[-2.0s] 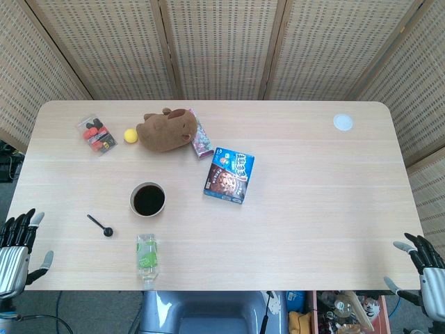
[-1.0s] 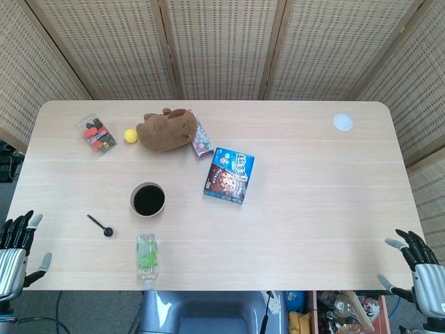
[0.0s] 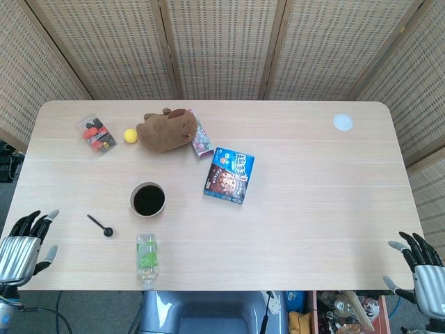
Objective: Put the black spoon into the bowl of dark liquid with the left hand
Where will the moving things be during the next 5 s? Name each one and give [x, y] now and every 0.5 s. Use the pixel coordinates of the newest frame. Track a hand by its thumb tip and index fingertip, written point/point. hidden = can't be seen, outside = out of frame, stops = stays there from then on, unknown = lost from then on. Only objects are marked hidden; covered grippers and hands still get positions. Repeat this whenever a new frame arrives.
left robot hand: [56, 246]/[58, 211] [70, 234]/[76, 216] [74, 229]/[79, 213] [78, 228]/[82, 214] [84, 224]/[87, 213] [89, 220]/[91, 212] [90, 220]/[93, 213] stops
right robot hand: [385, 277]/[389, 242] [386, 278]/[391, 243] [387, 279]/[393, 244] [388, 280]/[394, 245] [390, 281]/[397, 246] [391, 281]/[398, 246] [392, 282]/[400, 247] [394, 283]/[402, 249] stops

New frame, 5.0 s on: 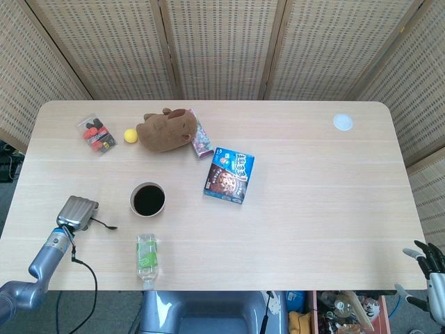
black spoon: [103, 223] [95, 209] [104, 201] [118, 196] hidden hidden hidden hidden hidden [149, 193] hidden
left robot hand: [91, 220]/[95, 214] [83, 200]/[89, 191] [97, 194]/[105, 182] [117, 189]/[125, 178] [134, 189]/[142, 179] [143, 190]/[148, 183] [144, 190]/[146, 183] [144, 188]/[145, 181] [139, 189]/[137, 182] [150, 193]/[152, 186] [144, 191]/[147, 182]
right robot hand: [396, 285]/[403, 250] [395, 285]/[403, 250] [397, 286]/[406, 251] [399, 287]/[410, 253] [401, 288]/[413, 254] [404, 289]/[416, 255] [406, 290]/[418, 256] [407, 291]/[420, 256] stops

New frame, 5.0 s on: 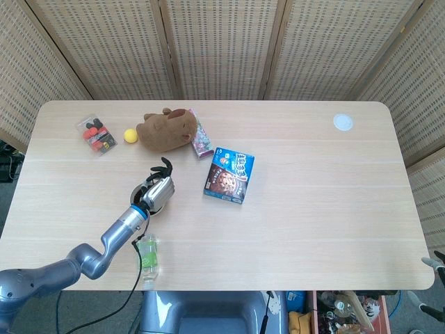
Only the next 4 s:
left robot hand: [144, 191]/[147, 182] [138, 195]/[141, 186] [145, 190]/[148, 182] [133, 190]/[131, 182] [138, 185]/[151, 166] [111, 194]/[124, 163] [90, 207]/[94, 172] [79, 233]/[73, 195] [75, 255]/[70, 216]
right robot hand: [409, 292]/[423, 259] [407, 292]/[421, 258] [410, 294]/[424, 260] [407, 292]/[421, 259] [405, 292]/[419, 258] [401, 285]/[412, 252] [396, 279]/[406, 245] [392, 275]/[401, 241] [387, 276]/[392, 241]

